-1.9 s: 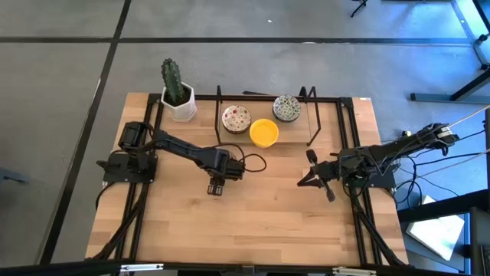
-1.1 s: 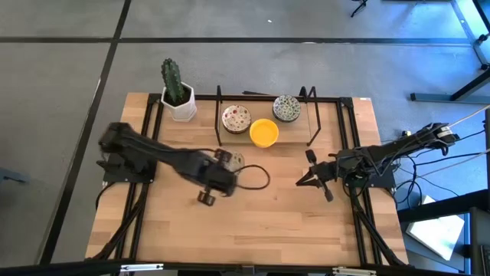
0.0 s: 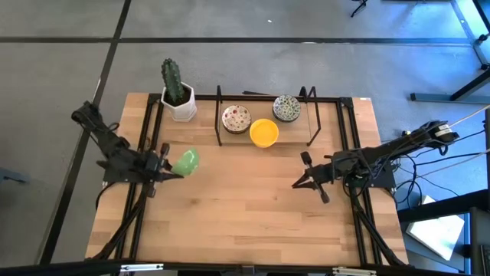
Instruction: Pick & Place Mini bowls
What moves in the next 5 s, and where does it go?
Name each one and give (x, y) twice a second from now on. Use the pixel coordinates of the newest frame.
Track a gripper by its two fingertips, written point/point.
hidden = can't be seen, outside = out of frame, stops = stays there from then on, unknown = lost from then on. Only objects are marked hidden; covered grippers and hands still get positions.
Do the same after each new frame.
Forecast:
green mini bowl with floral interior: (185, 163) (183, 158) (183, 156) (181, 143) (198, 132) (219, 122) (240, 111) (241, 112) (240, 112) hidden hidden
robot's left gripper: (185, 176)/(184, 177) (181, 169)/(181, 169) (182, 168)/(182, 169) (182, 163)/(182, 163) (211, 134)/(211, 134) (241, 118)/(241, 118) (243, 123)/(243, 124) (242, 125)/(242, 125) (241, 125)/(241, 126) (241, 128)/(241, 129) (240, 129)/(240, 131)
robot's right gripper: (292, 188)/(292, 187) (303, 181)/(303, 181) (313, 181)/(312, 181) stops

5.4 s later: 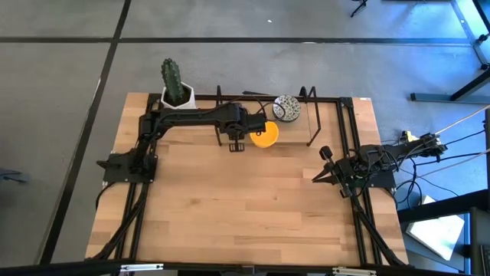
robot's left gripper: (237, 125)/(237, 130) (238, 122)/(237, 130) (234, 126)/(234, 134) (234, 124)/(235, 129) (236, 130)/(236, 131) (236, 126)/(236, 126) (233, 105)/(233, 105) (225, 110)/(225, 110) (235, 118)/(235, 118) (209, 162)/(209, 162) (203, 165)/(203, 165)
robot's right gripper: (312, 182)/(312, 181) (312, 182)/(312, 181) (312, 182)/(312, 181) (312, 182)/(312, 181) (312, 182)/(312, 181) (312, 183)/(312, 181) (312, 183)/(312, 181) (312, 183)/(312, 181) (312, 183)/(312, 181) (310, 166)/(310, 166) (318, 162)/(318, 162)

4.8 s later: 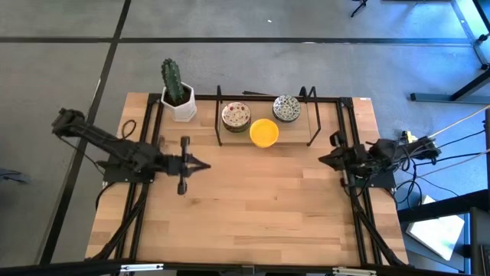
robot's left gripper: (212, 167)/(212, 167) (195, 164)/(195, 165) (198, 157)/(198, 157) (191, 158)/(191, 158) stops

